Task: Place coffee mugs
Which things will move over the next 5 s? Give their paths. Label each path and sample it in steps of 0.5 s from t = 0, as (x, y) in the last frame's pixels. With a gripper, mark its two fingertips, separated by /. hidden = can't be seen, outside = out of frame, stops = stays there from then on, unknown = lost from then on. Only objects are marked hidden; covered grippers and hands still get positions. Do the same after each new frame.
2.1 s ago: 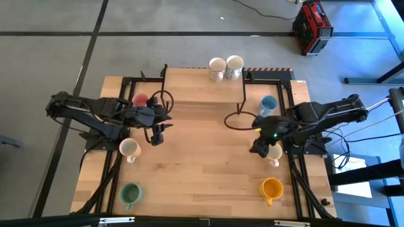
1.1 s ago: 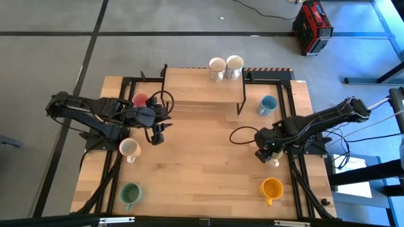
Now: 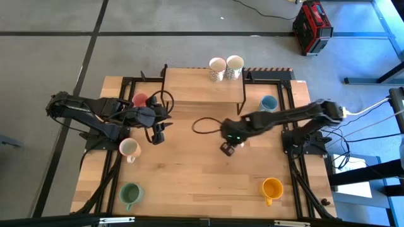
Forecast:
cream mug with yellow pattern: (236, 137) (220, 134) (218, 134) (216, 134) (216, 134) (216, 134) (215, 134) (214, 134) (212, 134) stops
robot's left gripper: (172, 118)/(173, 123) (172, 120)/(173, 126) (173, 122)/(174, 127) (173, 121)/(174, 127) (173, 121)/(174, 127) (174, 120)/(175, 126) (193, 130)/(194, 135) (202, 145)/(204, 150) (202, 130)/(205, 134) (196, 122)/(199, 125) (201, 145)/(203, 149)
robot's right gripper: (227, 141)/(228, 141) (216, 141)/(216, 141) (213, 142)/(214, 141) (209, 143)/(212, 136) (216, 136)/(217, 128) (236, 132)/(239, 126) (236, 132)/(239, 125) (225, 134)/(227, 127) (222, 140)/(224, 133) (218, 144)/(219, 137) (219, 128)/(223, 122)

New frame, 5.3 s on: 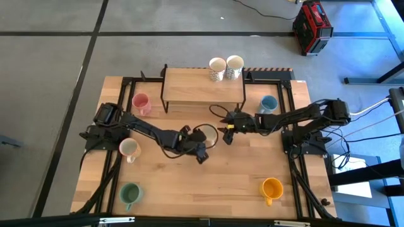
cream mug with yellow pattern: (209, 134) (208, 132) (207, 132) (208, 132) (208, 131) (208, 131) (207, 130) (198, 132) (207, 123) (217, 109) (210, 91)
robot's left gripper: (202, 140)/(205, 144) (195, 134)/(198, 138) (201, 141)/(205, 146) (201, 133)/(208, 138) (202, 142)/(209, 148) (203, 138)/(209, 142) (206, 140)/(207, 141) (212, 137)/(212, 137) (220, 131)/(220, 132) (227, 121)/(227, 122) (214, 89)/(214, 89)
robot's right gripper: (217, 128)/(220, 122) (216, 135)/(218, 129) (220, 137)/(221, 130) (221, 140)/(222, 133) (222, 140)/(223, 133) (223, 140)/(224, 133) (223, 140)/(224, 133) (228, 134)/(229, 126) (240, 124)/(241, 116) (241, 126)/(241, 118) (241, 118)/(243, 111)

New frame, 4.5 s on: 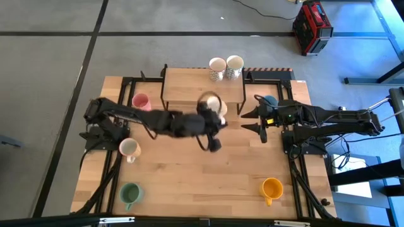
cream mug with yellow pattern: (217, 109) (210, 91) (203, 74) (199, 61) (201, 65) (202, 67) stops
robot's left gripper: (227, 121)/(227, 122) (214, 89)/(214, 89) (205, 73)/(205, 74) (207, 70)/(207, 71) (208, 73)/(208, 74) (209, 77)/(209, 78) (209, 77)/(209, 79) (208, 77)/(208, 78) (207, 79)/(207, 82) (205, 77)/(205, 81) (198, 75)/(199, 79)
robot's right gripper: (241, 126)/(241, 118) (241, 118)/(243, 111) (241, 113)/(244, 106) stops

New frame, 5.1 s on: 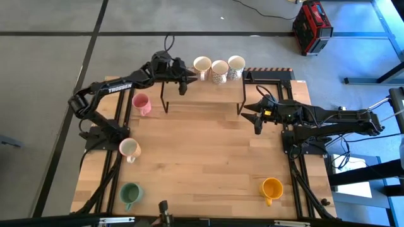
white mug with orange pattern: (130, 149) (130, 149) (130, 149) (130, 149) (130, 149) (133, 148) (148, 144) (167, 140) (172, 137) stops
robot's left gripper: (197, 75)/(198, 79) (195, 81)/(196, 85) (174, 120)/(177, 123) (143, 144)/(147, 146) (135, 150)/(139, 152) (141, 151)/(142, 151) (155, 146)/(156, 147) (173, 143)/(174, 144) (180, 140)/(181, 141) (178, 134)/(181, 136) (171, 126)/(172, 130)
robot's right gripper: (241, 113)/(244, 107) (241, 113)/(244, 107) (241, 117)/(243, 110) (242, 120)/(244, 113) stops

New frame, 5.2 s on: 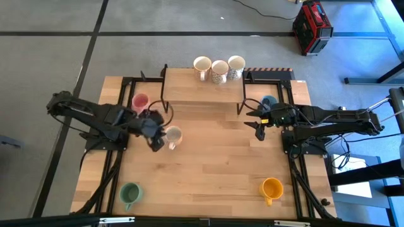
white mug with orange pattern: (174, 137) (174, 137) (174, 137) (174, 137) (174, 137) (174, 137) (174, 138) (181, 140) (195, 123) (200, 97) (187, 76)
robot's left gripper: (165, 131)/(167, 134) (161, 148)/(161, 152) (165, 148)/(165, 152) (167, 145)/(168, 149) (169, 146)/(169, 150) (173, 148)/(173, 152) (177, 150)/(177, 154) (182, 154)/(182, 155) (203, 140)/(203, 141) (208, 105)/(208, 106) (190, 79)/(190, 80)

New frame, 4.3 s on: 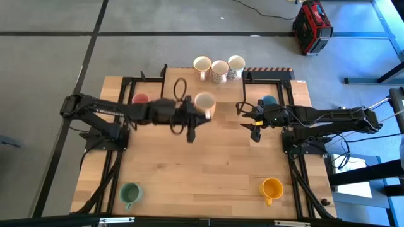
white mug with orange pattern: (205, 105) (193, 84) (180, 64) stops
robot's left gripper: (211, 118)/(211, 119) (195, 85)/(196, 86) (184, 76)/(184, 77) (184, 79)/(184, 80) (186, 78)/(186, 79) (185, 76)/(185, 78) (185, 76)/(185, 78) (184, 76)/(184, 78) (180, 75)/(181, 79) (181, 74)/(182, 79) (212, 83)/(213, 88)
robot's right gripper: (240, 124)/(242, 116) (240, 121)/(243, 114) (241, 117)/(245, 110) (241, 116)/(245, 110) (241, 116)/(245, 110) (241, 116)/(245, 110) (241, 116)/(246, 110) (241, 116)/(246, 110) (241, 116)/(246, 110) (242, 116)/(246, 109) (242, 112)/(246, 104)

